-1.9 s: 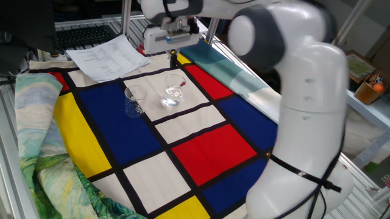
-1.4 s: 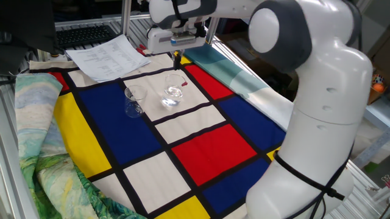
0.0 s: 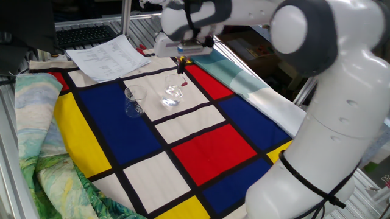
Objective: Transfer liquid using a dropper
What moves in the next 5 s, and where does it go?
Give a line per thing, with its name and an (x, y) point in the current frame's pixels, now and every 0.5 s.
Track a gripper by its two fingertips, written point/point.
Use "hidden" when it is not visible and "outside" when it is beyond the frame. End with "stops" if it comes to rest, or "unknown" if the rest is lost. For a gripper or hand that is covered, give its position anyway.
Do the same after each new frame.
gripper: (180, 74)/(180, 74) (181, 76)/(181, 76) (183, 79)/(183, 79) (186, 81)/(186, 81) stops

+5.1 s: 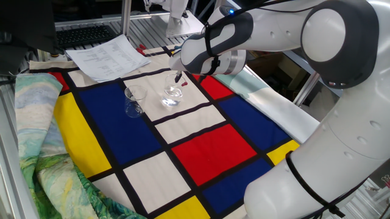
gripper: (187, 82)/(187, 82) (197, 82)/(176, 82) (193, 85)/(173, 84) (192, 85)/(172, 85) (191, 86)/(172, 86) (191, 87)/(171, 86) (191, 87)/(171, 86) (191, 86)/(171, 86) (191, 86)/(171, 86) (191, 86)/(171, 86) (182, 86)/(181, 86)

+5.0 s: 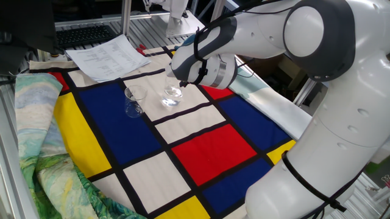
gripper: (182, 86)/(181, 86) (182, 86)/(182, 86) (182, 86)/(182, 86) (183, 86)/(182, 86) (183, 86)/(182, 86) (183, 85)/(182, 85) (182, 85)/(182, 85) (182, 85)/(182, 85) (182, 85)/(182, 85) (182, 85)/(182, 85) (192, 86)/(172, 85)

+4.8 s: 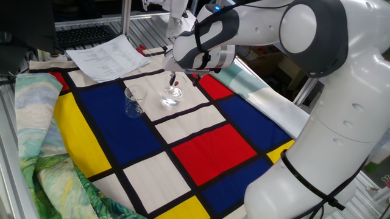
gripper: (182, 85)/(182, 85) (191, 86)/(171, 85) (191, 86)/(170, 86) (189, 86)/(168, 86) (188, 86)/(167, 86) (188, 86)/(167, 86) (188, 86)/(167, 86) (176, 85)/(176, 85) stops

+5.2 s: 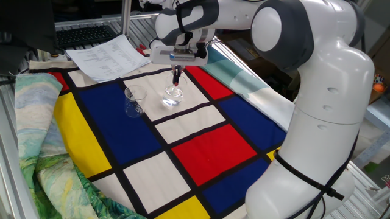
gripper: (175, 84)/(175, 84) (175, 84)/(175, 84) (175, 84)/(175, 84) (175, 84)/(175, 84) (185, 85)/(164, 85) (184, 89)/(163, 89) (184, 89)/(163, 89) (184, 89)/(163, 89) (184, 89)/(163, 89) (184, 89)/(163, 89) (176, 85)/(175, 85)

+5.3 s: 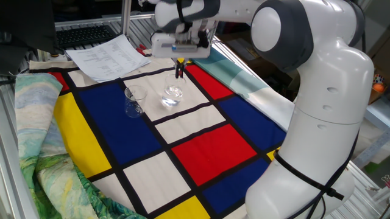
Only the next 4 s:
clear dropper with red bulb: (177, 83) (179, 78) (180, 77) (178, 74) (177, 71) (175, 69) (169, 68) (161, 68) (154, 69)
gripper: (179, 78)/(178, 78) (182, 73)/(181, 73) (182, 71)/(180, 71) (181, 69)/(180, 69) (179, 66)/(177, 66) (176, 65)/(174, 66) (169, 64)/(167, 64) (161, 65)/(160, 64) (152, 65)/(150, 65)

